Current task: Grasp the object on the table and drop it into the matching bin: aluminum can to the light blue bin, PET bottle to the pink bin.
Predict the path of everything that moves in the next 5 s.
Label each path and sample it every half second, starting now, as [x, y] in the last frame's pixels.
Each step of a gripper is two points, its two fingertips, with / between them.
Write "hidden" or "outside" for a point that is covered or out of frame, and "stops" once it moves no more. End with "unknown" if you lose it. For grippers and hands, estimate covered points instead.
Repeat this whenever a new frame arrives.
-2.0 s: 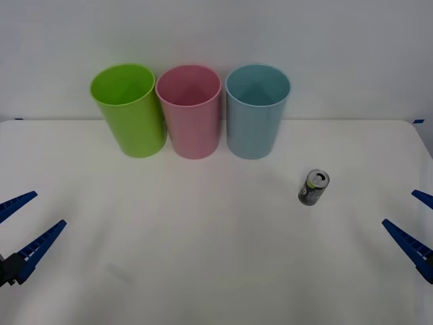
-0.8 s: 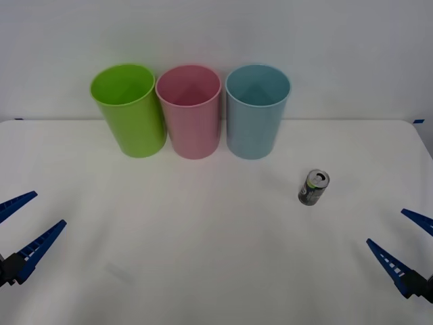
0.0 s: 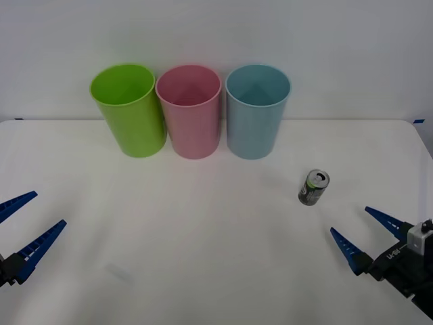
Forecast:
black aluminum soda can: [314, 188] [314, 188] [314, 188] [314, 188] [314, 188] [314, 188] [308, 187] [310, 188] [312, 182] [310, 165] [303, 128]
robot's right gripper: [333, 227]/[365, 208] [315, 212]/[349, 196] [302, 201]/[334, 187] [291, 191]/[322, 178] [286, 186]/[317, 174] [288, 185]/[313, 175] [298, 180]/[301, 179] [302, 181]/[304, 180] [302, 178]/[304, 177] [298, 156]/[300, 155] [295, 113]/[297, 112]

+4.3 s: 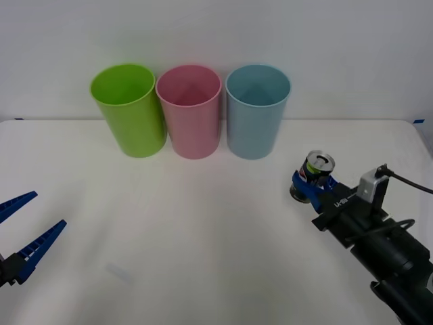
black aluminum soda can: [312, 177] [305, 140] [298, 104] [290, 70] [275, 53] [266, 50] [262, 82] hidden hidden hidden hidden
robot's right gripper: [299, 164]/[301, 163] [297, 129]/[300, 128] [289, 88]/[292, 87] [276, 58]/[279, 57] [266, 44]/[268, 44] [257, 43]/[260, 43] [248, 44]/[266, 43] [239, 44]/[276, 40] [247, 53]/[286, 47] [263, 93]/[300, 80] [288, 145]/[326, 123]

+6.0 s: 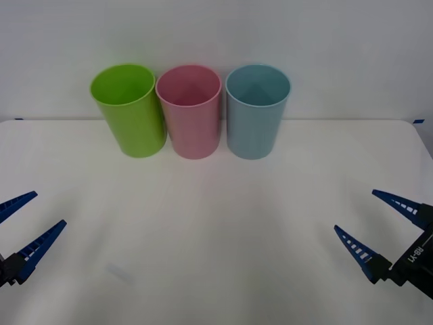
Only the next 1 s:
robot's right gripper: [340, 225]/[375, 193] [364, 242]/[401, 213] [368, 250]/[405, 223]

